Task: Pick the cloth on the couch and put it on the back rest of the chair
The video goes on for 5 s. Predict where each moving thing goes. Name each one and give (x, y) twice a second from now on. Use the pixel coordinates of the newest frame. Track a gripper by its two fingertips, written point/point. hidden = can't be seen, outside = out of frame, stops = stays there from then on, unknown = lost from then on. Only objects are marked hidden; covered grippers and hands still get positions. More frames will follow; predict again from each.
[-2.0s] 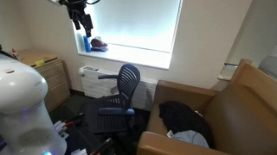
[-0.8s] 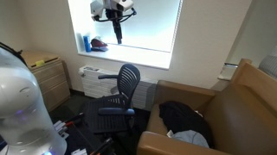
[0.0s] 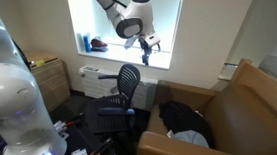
gripper: (148, 64)/(150, 54) (151, 63)/(154, 53) (167, 82)/(172, 72) (173, 96)/(180, 87) (171, 107)/(180, 101) (169, 116)/(178, 113) (171, 114)/(181, 111) (168, 120)/(179, 120) (172, 118)/(183, 118) (175, 118)/(187, 119) (180, 122)/(186, 123)

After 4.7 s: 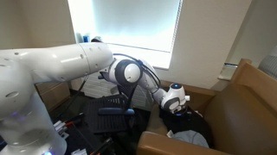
black garment: (185, 121) (185, 122) (187, 117) (189, 112) (191, 106) (192, 94) (185, 97) (177, 104) (168, 110) (167, 89) (156, 74)
gripper: (178, 120)/(188, 121) (181, 123)/(184, 124) (179, 122)/(179, 122) (189, 98)/(190, 98) (200, 73)/(200, 73) (198, 52)/(199, 52) (181, 46)/(181, 46) (181, 71)/(181, 71) (181, 78)/(182, 78) (174, 47)/(174, 47) (152, 20)/(152, 20)

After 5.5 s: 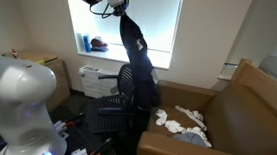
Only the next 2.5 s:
black garment: (140, 67) (139, 85) (137, 89) (136, 89) (134, 91) (131, 93)
gripper: (126, 14)/(126, 14) (125, 47)/(125, 46) (119, 45)/(120, 45) (113, 43)/(113, 43) (98, 42)/(98, 42) (100, 61)/(100, 61)

